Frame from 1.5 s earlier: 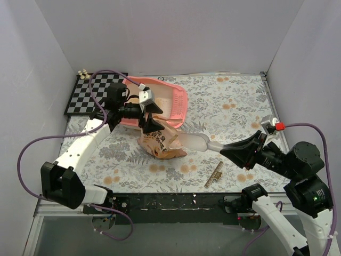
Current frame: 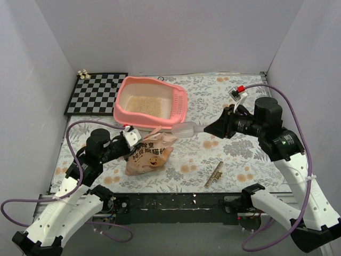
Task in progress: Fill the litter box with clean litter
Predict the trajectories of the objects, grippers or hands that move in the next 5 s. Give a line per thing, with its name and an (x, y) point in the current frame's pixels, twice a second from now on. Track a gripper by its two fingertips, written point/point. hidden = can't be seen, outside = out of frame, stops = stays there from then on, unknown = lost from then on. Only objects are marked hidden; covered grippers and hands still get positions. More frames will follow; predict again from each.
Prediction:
clear plastic scoop: (188, 129) hidden hidden hidden hidden hidden hidden hidden hidden hidden (169, 153)
robot's left gripper: (143, 142)/(144, 144) (147, 145)/(148, 147) (154, 150)/(155, 152) (149, 137)/(150, 139) (147, 132)/(149, 132) (144, 133)/(145, 134) (149, 146)/(150, 148) (152, 149)/(153, 151) (153, 151)/(154, 152) stops
robot's right gripper: (204, 128)/(207, 127) (194, 132)/(196, 130) (179, 146)/(181, 144) (168, 146)/(170, 144) (163, 147)/(165, 145) (163, 151)/(164, 150) (172, 151)/(174, 150) (174, 152)/(176, 151) (166, 154)/(168, 153) (163, 158)/(164, 157) (174, 156)/(175, 156)

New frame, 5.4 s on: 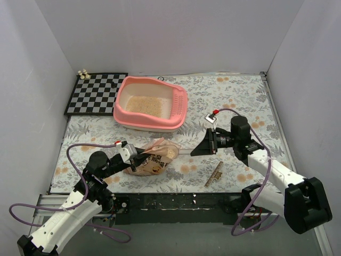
clear plastic scoop: (175, 152) (178, 154) (177, 150) (176, 137) (173, 121) (167, 102) (167, 103) (174, 103) (180, 117) (178, 135) (176, 148)
robot's left gripper: (153, 151)/(153, 152) (152, 150)/(153, 151) (147, 145)/(148, 147) (143, 142)/(144, 143) (142, 142)/(144, 143) (141, 140)/(142, 141) (140, 139)/(142, 140) (141, 139)/(142, 141) (146, 144)/(147, 146) (145, 149)/(146, 150) (147, 147)/(148, 149)
robot's right gripper: (190, 153)/(191, 153) (194, 158)/(194, 159) (196, 157)/(196, 158) (196, 149)/(196, 150) (191, 126)/(191, 128) (179, 104)/(181, 105) (174, 100)/(177, 100) (180, 105)/(184, 104) (195, 124)/(198, 122) (194, 140)/(197, 138) (190, 150)/(193, 147)

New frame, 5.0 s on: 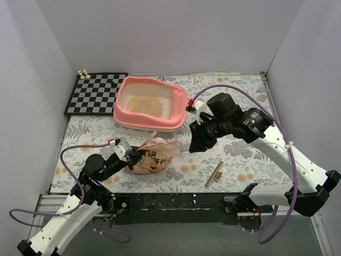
clear plastic scoop: (176, 148) hidden hidden hidden (171, 157) (172, 157) (174, 155) (175, 152) (171, 135) (169, 116) (172, 104)
robot's left gripper: (147, 147)/(148, 149) (153, 149)/(154, 151) (153, 153)/(154, 155) (153, 153)/(154, 154) (153, 153)/(154, 154) (151, 149)/(152, 151) (148, 148)/(149, 149) (145, 145)/(146, 146) (141, 142)/(143, 143) (140, 141)/(141, 142) (138, 139)/(139, 140)
robot's right gripper: (190, 150)/(192, 148) (173, 156)/(175, 154) (169, 163)/(170, 162) (165, 164)/(166, 163) (173, 162)/(173, 161) (184, 161)/(184, 161) (189, 164)/(189, 164) (192, 164)/(192, 165) (189, 151)/(190, 152) (176, 116)/(178, 117) (181, 107)/(184, 107)

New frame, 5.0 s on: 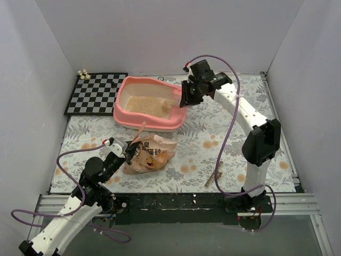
clear plastic scoop: (172, 103) (176, 111) (180, 119) (181, 142) (180, 149) (174, 154) hidden hidden hidden hidden hidden
robot's left gripper: (138, 139)/(139, 140) (138, 138)/(139, 139) (143, 143)/(144, 144) (148, 151)/(149, 152) (148, 150)/(149, 152) (149, 150)/(150, 152) (149, 151)/(150, 153) (148, 151)/(149, 153) (148, 151)/(149, 153) stops
robot's right gripper: (181, 106)/(184, 106) (179, 113)/(183, 111) (194, 129)/(197, 126) (196, 149)/(199, 147) (195, 155)/(198, 152) (185, 159)/(188, 156) (171, 157)/(173, 155) (170, 152)/(173, 152) (170, 152)/(173, 152) (169, 149)/(172, 150) (167, 149)/(170, 149)

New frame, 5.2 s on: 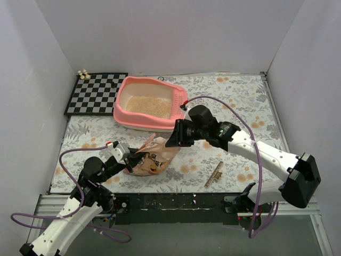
tan printed litter bag: (152, 157) (152, 158) (152, 159) (151, 160) (150, 161) (150, 160) (150, 160) (147, 159) (145, 158) stops
clear plastic scoop: hidden hidden hidden hidden hidden hidden (172, 153) (170, 149) (168, 141) (163, 125) (161, 111)
robot's left gripper: (147, 149)/(148, 151) (148, 150)/(149, 152) (148, 151)/(149, 153) (148, 151)/(149, 153) (149, 152)/(150, 153) (149, 152)/(150, 153) (146, 149)/(147, 151) (140, 146)/(141, 147) (133, 142)/(135, 143) stops
robot's right gripper: (167, 144)/(170, 144) (165, 146)/(168, 145) (161, 155)/(162, 155) (157, 155)/(159, 156) (168, 154)/(169, 154) (182, 154)/(182, 155) (189, 155)/(189, 156) (190, 153)/(190, 154) (189, 146)/(189, 148) (181, 126)/(181, 128) (173, 111)/(174, 113)

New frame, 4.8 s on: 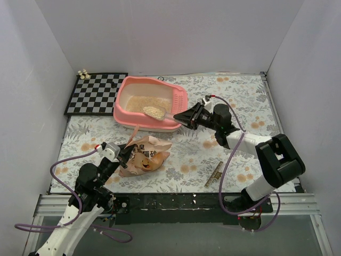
tan printed litter bag: (144, 156) (144, 156) (145, 157) (146, 159) (147, 161) (146, 161) (146, 161) (146, 162) (145, 163) stops
clear plastic scoop: (159, 113) (166, 107) (176, 104) (177, 121) (177, 138) (171, 151) hidden hidden hidden hidden (161, 153)
robot's left gripper: (133, 141)/(134, 142) (133, 141)/(134, 142) (137, 144)/(138, 145) (144, 149)/(145, 151) stops
robot's right gripper: (175, 116)/(175, 118) (175, 106)/(177, 107) (184, 104)/(188, 104) (197, 127)/(199, 126) (193, 139)/(195, 137) (184, 150)/(186, 148) (169, 153)/(171, 152) (159, 156)/(161, 156) (151, 157)/(153, 158) (154, 155)/(155, 156) (166, 152)/(166, 153)

